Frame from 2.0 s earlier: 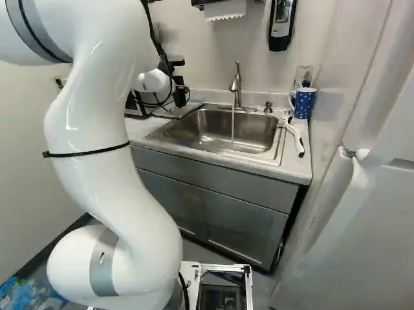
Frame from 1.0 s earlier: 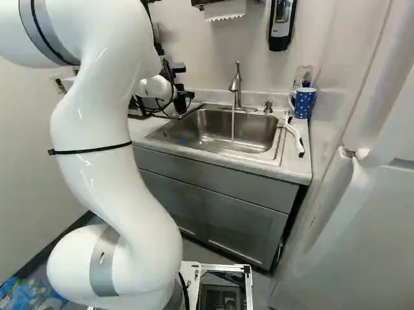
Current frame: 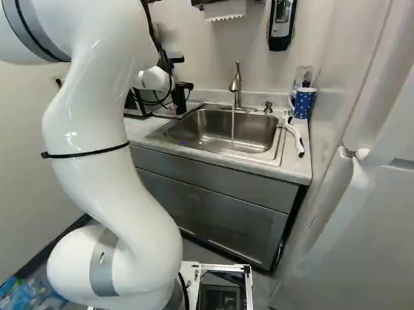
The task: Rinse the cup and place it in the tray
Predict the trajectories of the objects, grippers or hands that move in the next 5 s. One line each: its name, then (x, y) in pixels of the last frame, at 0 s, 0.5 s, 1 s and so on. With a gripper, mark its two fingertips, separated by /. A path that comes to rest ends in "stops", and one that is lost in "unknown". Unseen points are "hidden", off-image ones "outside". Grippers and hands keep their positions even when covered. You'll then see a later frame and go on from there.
black gripper with red tips: (166, 85)/(193, 87) (166, 79)/(192, 81) (166, 72)/(193, 74) (169, 66)/(197, 67) (177, 65)/(205, 66) (186, 62)/(214, 63) (193, 58)/(221, 59) (199, 54)/(227, 55) (207, 49)/(234, 50) (210, 49)/(237, 49) (214, 53)/(241, 54)

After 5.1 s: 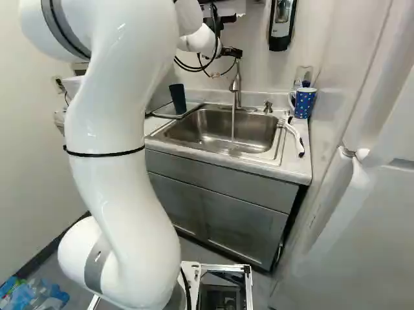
black gripper with red tips: (215, 54)/(241, 55) (216, 54)/(242, 55) (216, 55)/(241, 56) (215, 57)/(240, 58) (214, 60)/(240, 61) (213, 63)/(239, 64) (211, 65)/(238, 66) (206, 65)/(234, 65) (201, 64)/(230, 63) (196, 63)/(225, 62) (190, 72)/(220, 72)

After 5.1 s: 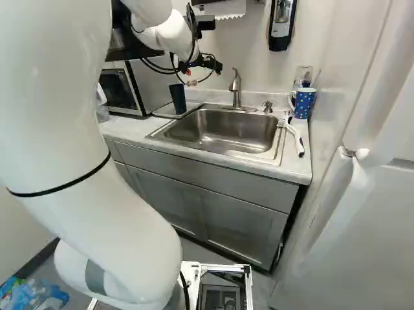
dark plastic cup: (178, 99) (178, 99) (178, 99) (178, 99) (178, 99) (178, 99) (178, 99) (180, 99) (184, 97) (188, 94) (190, 91)
black gripper with red tips: (189, 74)/(219, 74) (190, 80)/(221, 82) (191, 85)/(223, 90) (193, 90)/(227, 97) (199, 91)/(234, 99) stops

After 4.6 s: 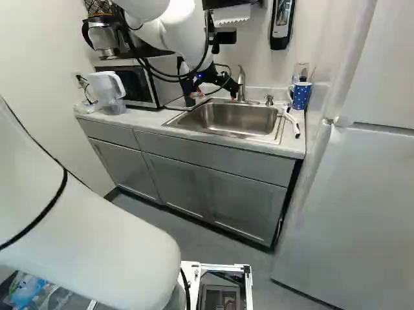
black gripper with red tips: (199, 91)/(234, 99) (199, 91)/(234, 99) (199, 91)/(234, 99) (199, 93)/(233, 100) (199, 95)/(233, 101) (198, 99)/(233, 104) (197, 108)/(230, 111) (193, 118)/(226, 120) (188, 128)/(220, 130) (184, 135)/(215, 139) (181, 142)/(210, 147)

